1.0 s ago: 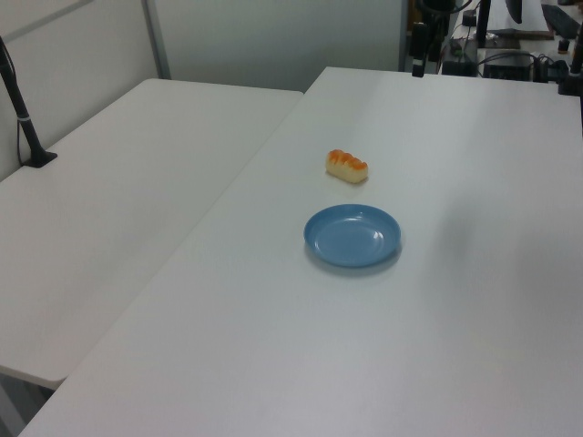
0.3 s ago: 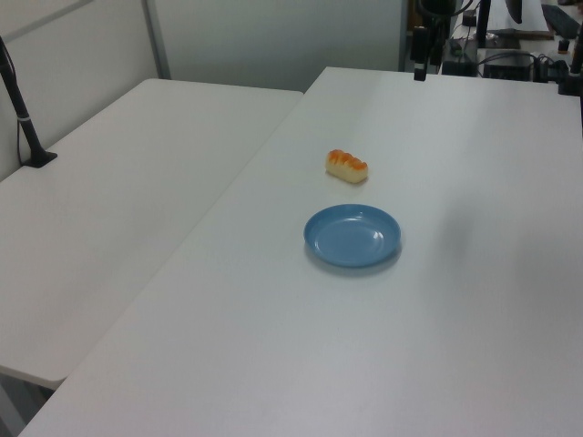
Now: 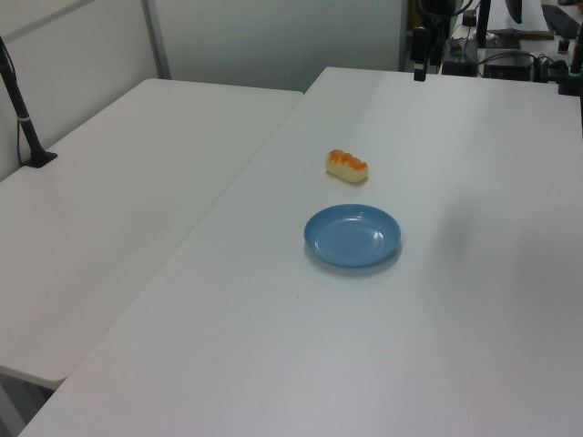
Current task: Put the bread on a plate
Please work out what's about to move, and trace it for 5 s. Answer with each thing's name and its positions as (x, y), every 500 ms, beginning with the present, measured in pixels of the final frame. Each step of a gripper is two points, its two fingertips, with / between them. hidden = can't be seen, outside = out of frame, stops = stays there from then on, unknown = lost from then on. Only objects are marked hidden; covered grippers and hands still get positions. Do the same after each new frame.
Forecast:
gripper: (435, 67)/(420, 82) (435, 67)/(420, 82) (435, 67)/(420, 82) (435, 67)/(420, 82) (433, 68)/(419, 83) (404, 91)/(383, 106) (377, 116)/(351, 129) (371, 129)/(344, 143) (360, 152)/(333, 165) (358, 167)/(332, 181) (348, 174)/(341, 178)

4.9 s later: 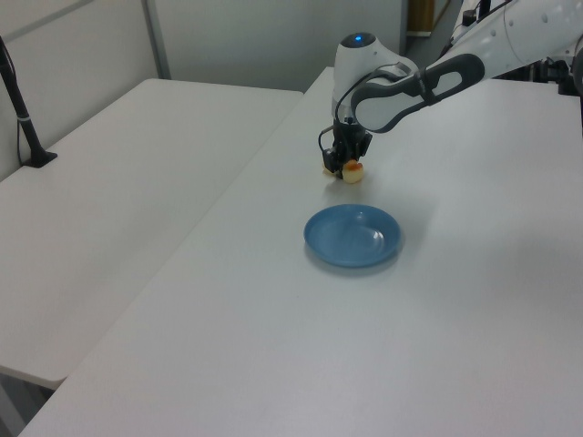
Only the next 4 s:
bread roll: (343, 168) (341, 158) (338, 125) (329, 145) (338, 180) (349, 211) (348, 228) (353, 234) (353, 234)
gripper: (350, 174)/(338, 180) (344, 162)/(339, 165) (342, 135)/(337, 138) (334, 155)/(328, 159) (344, 190)/(339, 195) (357, 219)/(352, 225) (359, 229)/(347, 244) (363, 220)/(341, 246) (361, 173)/(337, 195)

